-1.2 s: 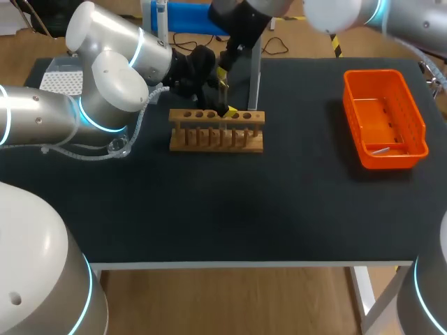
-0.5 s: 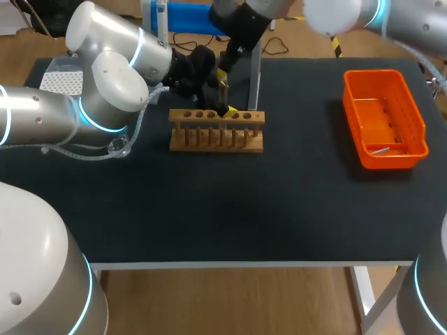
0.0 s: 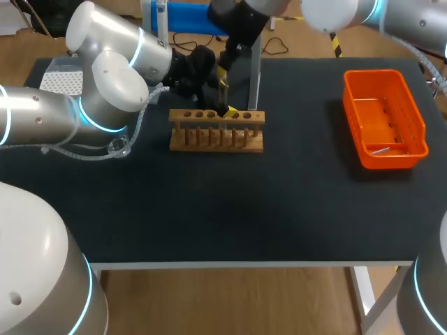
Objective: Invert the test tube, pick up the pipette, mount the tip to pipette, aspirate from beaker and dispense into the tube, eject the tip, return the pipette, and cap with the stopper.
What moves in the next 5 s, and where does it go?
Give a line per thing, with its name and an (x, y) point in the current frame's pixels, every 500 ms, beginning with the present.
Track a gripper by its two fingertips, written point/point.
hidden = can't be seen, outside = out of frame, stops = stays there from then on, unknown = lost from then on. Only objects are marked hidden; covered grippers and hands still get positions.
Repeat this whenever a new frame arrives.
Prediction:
robot's right gripper: (218, 74)/(221, 71) (218, 72)/(221, 68) (219, 75)/(221, 72) (218, 80)/(221, 76) (217, 86)/(224, 76) (220, 87)/(233, 68) (227, 86)/(236, 65) (232, 77)/(235, 69) (230, 71)/(230, 71) (223, 67)/(223, 67) (218, 66)/(218, 66)

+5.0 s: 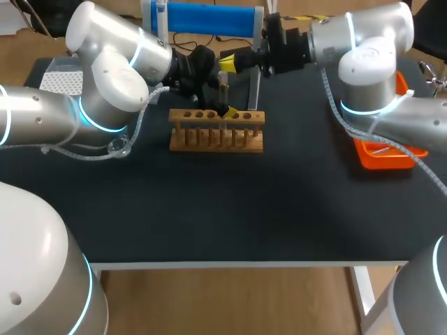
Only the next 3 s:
robot's right gripper: (218, 66)/(218, 66) (216, 68)/(216, 68) (217, 71)/(217, 71) (218, 70)/(218, 70) (224, 66)/(224, 64) (245, 73)/(248, 56) (257, 80)/(260, 58)

